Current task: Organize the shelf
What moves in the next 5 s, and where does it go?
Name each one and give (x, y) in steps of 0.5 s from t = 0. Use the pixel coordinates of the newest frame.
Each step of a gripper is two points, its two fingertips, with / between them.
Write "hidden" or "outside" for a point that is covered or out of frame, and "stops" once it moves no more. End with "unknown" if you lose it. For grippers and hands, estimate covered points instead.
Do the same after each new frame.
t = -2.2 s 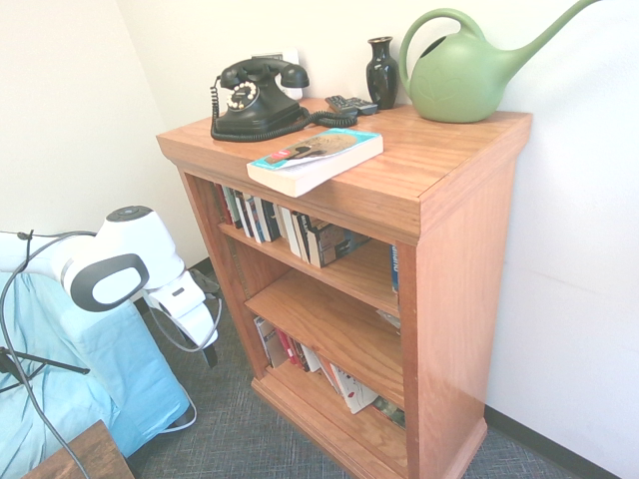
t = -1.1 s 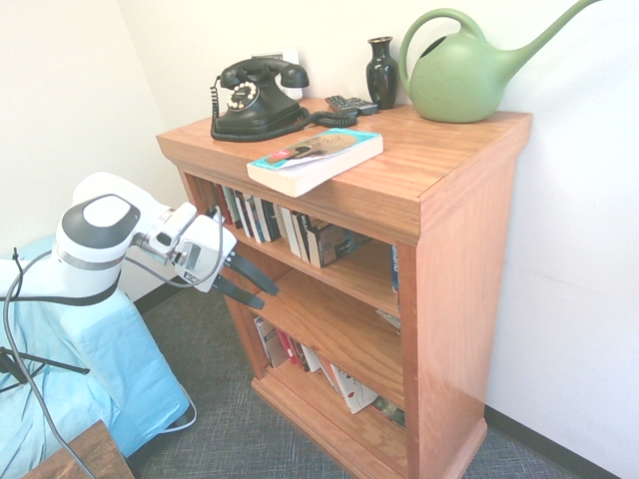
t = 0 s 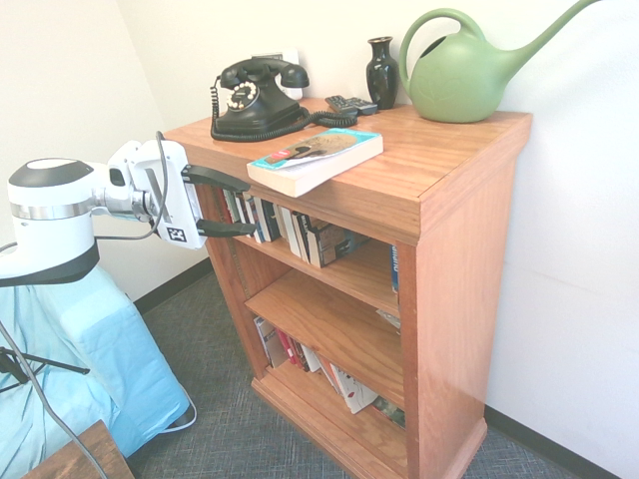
turquoise paperback book: (316, 159) (316, 159) (316, 159) (316, 159) (316, 159) (316, 156) (309, 155) (293, 162) (278, 201) (265, 260) (269, 295)
gripper: (245, 186)/(251, 224) (254, 160)/(262, 200) (290, 156)/(292, 195) (300, 149)/(302, 189) (299, 151)/(301, 180) (300, 158)/(300, 167) (292, 158)/(292, 165) (273, 157)/(274, 164) (235, 205)/(237, 211) (227, 280)/(228, 283) (244, 310)/(243, 311)

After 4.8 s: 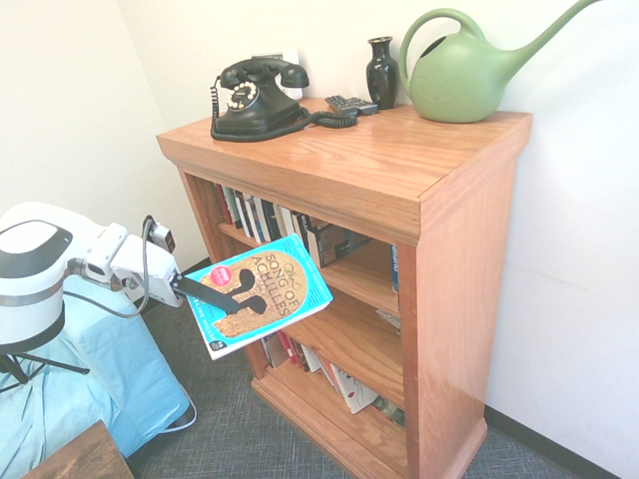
turquoise paperback book: (257, 296) (287, 292) (310, 280) (323, 269) (330, 258) (338, 251) stops
gripper: (234, 305)/(234, 307) (264, 305)/(262, 306) (293, 286)/(291, 286) (308, 277)/(304, 276) (314, 263)/(310, 262) (324, 257)/(320, 256) (323, 257)/(319, 255) (325, 246)/(321, 244) (318, 253)/(314, 251) stops

